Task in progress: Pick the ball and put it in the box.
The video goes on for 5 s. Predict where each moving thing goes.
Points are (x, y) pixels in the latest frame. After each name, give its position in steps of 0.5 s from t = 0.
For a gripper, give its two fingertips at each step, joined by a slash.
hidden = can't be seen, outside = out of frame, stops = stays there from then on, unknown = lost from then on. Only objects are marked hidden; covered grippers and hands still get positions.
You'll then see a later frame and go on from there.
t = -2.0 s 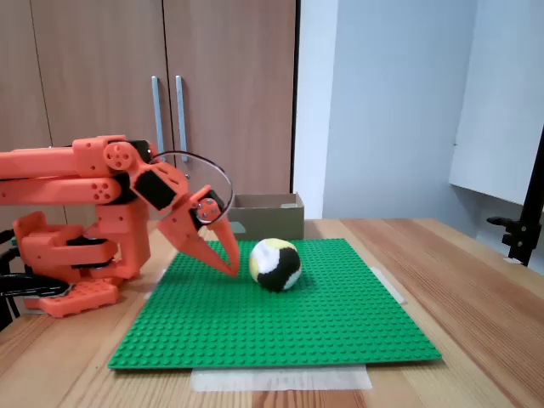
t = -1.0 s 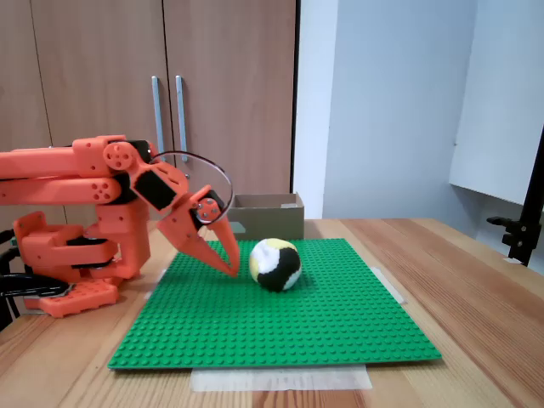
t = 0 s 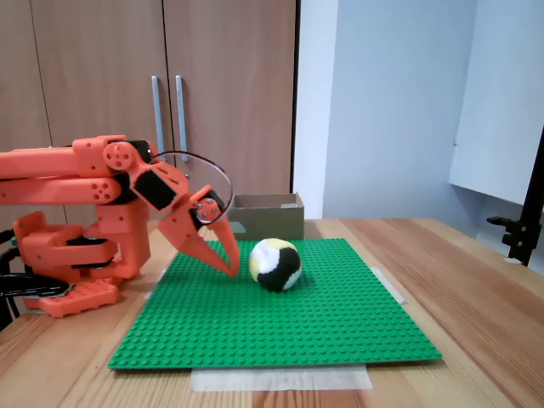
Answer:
gripper: (234, 285)/(234, 285) (234, 285)/(234, 285) (234, 285)/(234, 285) (234, 285)/(234, 285) (236, 272)/(236, 272) (241, 247)/(241, 247) (257, 232)/(257, 232) (264, 237)/(277, 235) (253, 249)/(305, 247) (261, 255)/(311, 252) (262, 260)/(302, 257)

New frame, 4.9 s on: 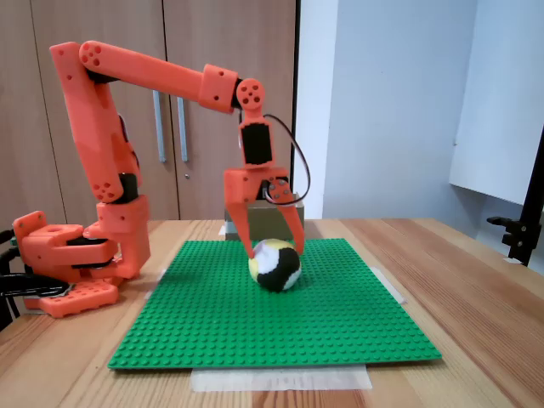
black, white and yellow ball: (275, 265) (275, 266) (274, 266) (272, 267) (276, 254) (285, 209) (276, 158) (259, 139) (256, 148) (261, 165) (266, 182)
gripper: (260, 260)/(302, 258) (263, 262)/(298, 258) (263, 261)/(294, 257) (262, 262)/(268, 261) (269, 255)/(271, 254) (291, 205)/(292, 204) (283, 144)/(284, 143) (256, 132)/(256, 132) (255, 134)/(255, 134) (263, 159)/(264, 159) (268, 178)/(268, 177)

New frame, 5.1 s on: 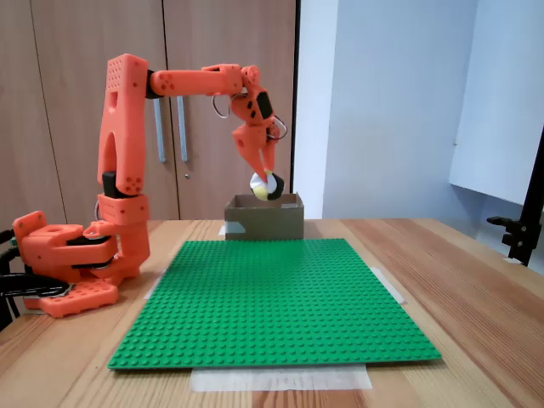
black, white and yellow ball: (267, 185) (264, 198) (264, 201) (263, 201) (262, 214) stops
gripper: (268, 178)/(268, 178) (264, 192)/(265, 191) (265, 193)/(266, 192) (264, 193)/(265, 192) (262, 195)/(267, 192) (262, 195)/(269, 190) (265, 192)/(272, 188) (272, 188)/(272, 188) (274, 202)/(274, 202) (263, 224)/(263, 224) (258, 251)/(258, 251)

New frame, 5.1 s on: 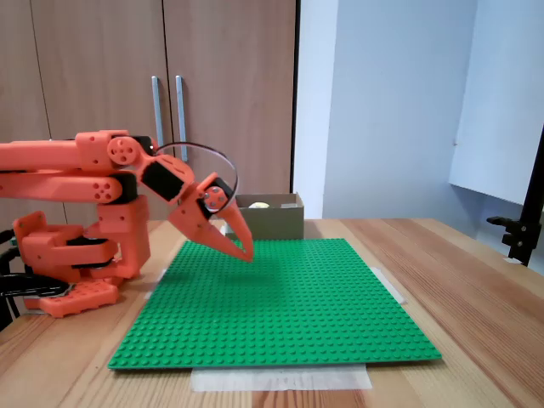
gripper: (258, 253)/(258, 253) (254, 263)/(254, 263) (245, 276)/(245, 276) (239, 283)/(239, 283) stops

